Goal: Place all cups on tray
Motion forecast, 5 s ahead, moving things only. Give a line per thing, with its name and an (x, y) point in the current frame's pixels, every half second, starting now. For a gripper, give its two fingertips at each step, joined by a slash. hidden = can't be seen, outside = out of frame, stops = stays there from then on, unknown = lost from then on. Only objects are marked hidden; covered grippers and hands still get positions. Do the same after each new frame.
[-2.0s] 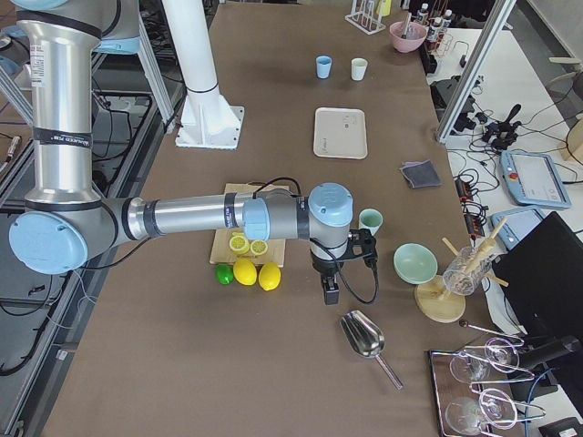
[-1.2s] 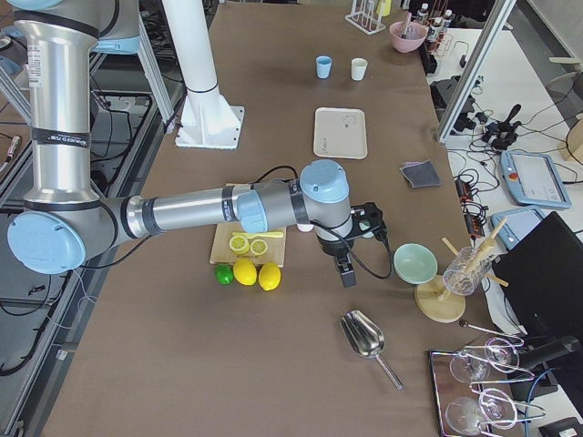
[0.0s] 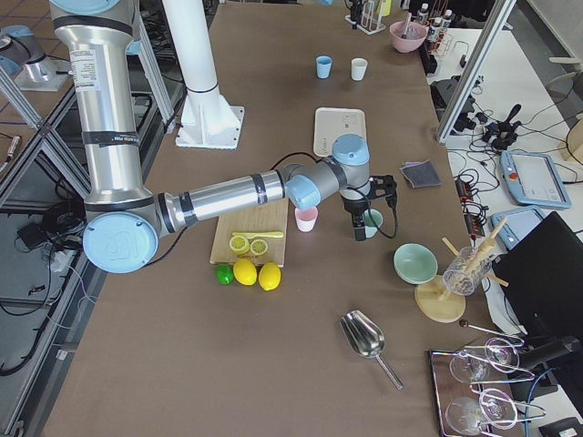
cream white cup: (359, 69) (359, 69) (359, 69) (361, 71) (364, 75) (360, 91) (356, 104) (355, 109) stops
robot's left gripper: (357, 22)/(353, 27) (360, 45)/(358, 51) (360, 52)/(359, 58) (358, 61)/(357, 63) (363, 64)/(363, 65) (358, 84)/(358, 84) (354, 98)/(354, 98) (354, 95)/(354, 101) (351, 63)/(350, 72) (333, 46)/(330, 55) (330, 48)/(326, 56)

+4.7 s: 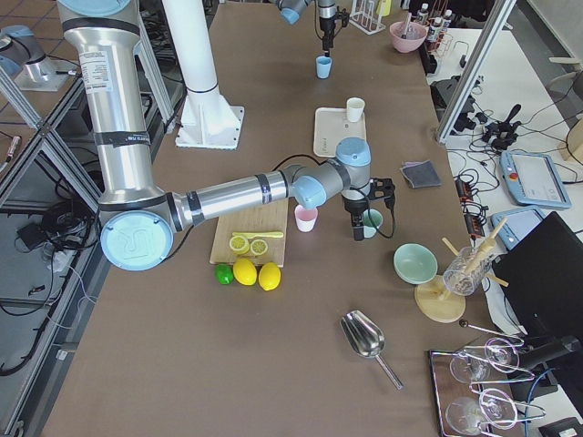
light blue cup: (323, 66) (323, 66) (326, 72) (329, 79) (332, 87) (332, 95) (329, 102) (327, 110) stops
mint green cup: (370, 223) (370, 223) (370, 223) (370, 223) (370, 223) (370, 223) (370, 223) (370, 223) (370, 223) (369, 207) (368, 180)
robot's left gripper: (330, 46)/(326, 54) (330, 49)/(326, 57) (327, 56)/(325, 59) (328, 61)/(328, 62) (334, 75)/(334, 75) (332, 94)/(332, 95) (330, 100)/(329, 103) (346, 67)/(343, 76) (351, 50)/(346, 59) stops
robot's right gripper: (356, 215)/(359, 239) (358, 219)/(361, 243) (358, 219)/(361, 243) (358, 220)/(361, 243) (358, 219)/(360, 243) (358, 220)/(360, 243) (358, 220)/(361, 244) (371, 215)/(374, 238) (371, 214)/(374, 234) (369, 225)/(370, 232) (376, 204)/(376, 205)

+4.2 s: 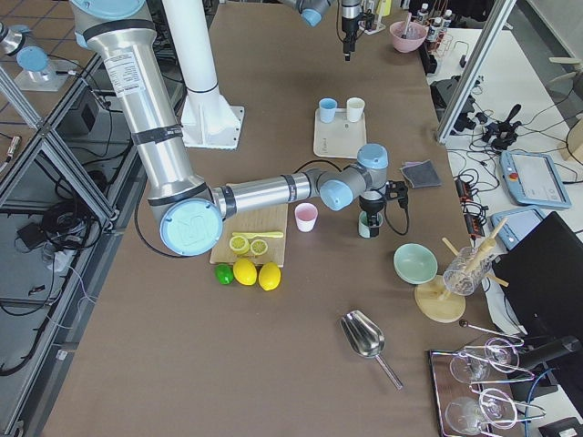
mint green cup: (370, 223) (369, 196) (367, 169) (364, 148) (358, 144) stops
pink cup: (306, 217) (306, 217) (306, 217) (306, 217) (306, 217) (306, 217) (306, 217) (306, 217) (306, 217) (311, 205) (320, 186)
robot's right gripper: (370, 218)/(373, 236) (371, 224)/(371, 225) (374, 185)/(374, 186) (360, 147)/(360, 148) (356, 143)/(356, 148) (362, 130)/(360, 148) (346, 170)/(346, 191) (324, 201)/(325, 223) (312, 211)/(314, 231) (306, 215)/(308, 232) (313, 215)/(314, 218)

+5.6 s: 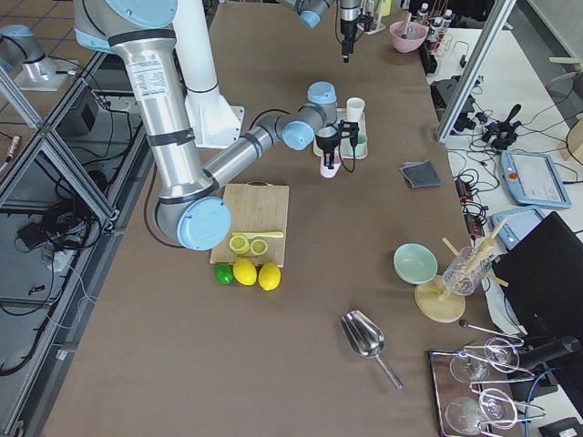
pink cup: (330, 164) (332, 134) (331, 136) stops
robot's left gripper: (349, 51)/(345, 60) (349, 52)/(344, 60) (349, 52)/(344, 60) (349, 52)/(344, 61) (349, 51)/(344, 60) (352, 36)/(348, 45) (345, 13)/(344, 23) outside/(342, 2) outside outside outside
robot's right gripper: (331, 168)/(331, 168) (333, 134)/(333, 135) (333, 134)/(333, 134) (333, 130)/(331, 139) (335, 123)/(333, 139) (342, 153)/(343, 170) (337, 219)/(335, 238) (333, 273)/(331, 301) (323, 285)/(320, 320) (317, 276)/(313, 311) (312, 276)/(309, 309)

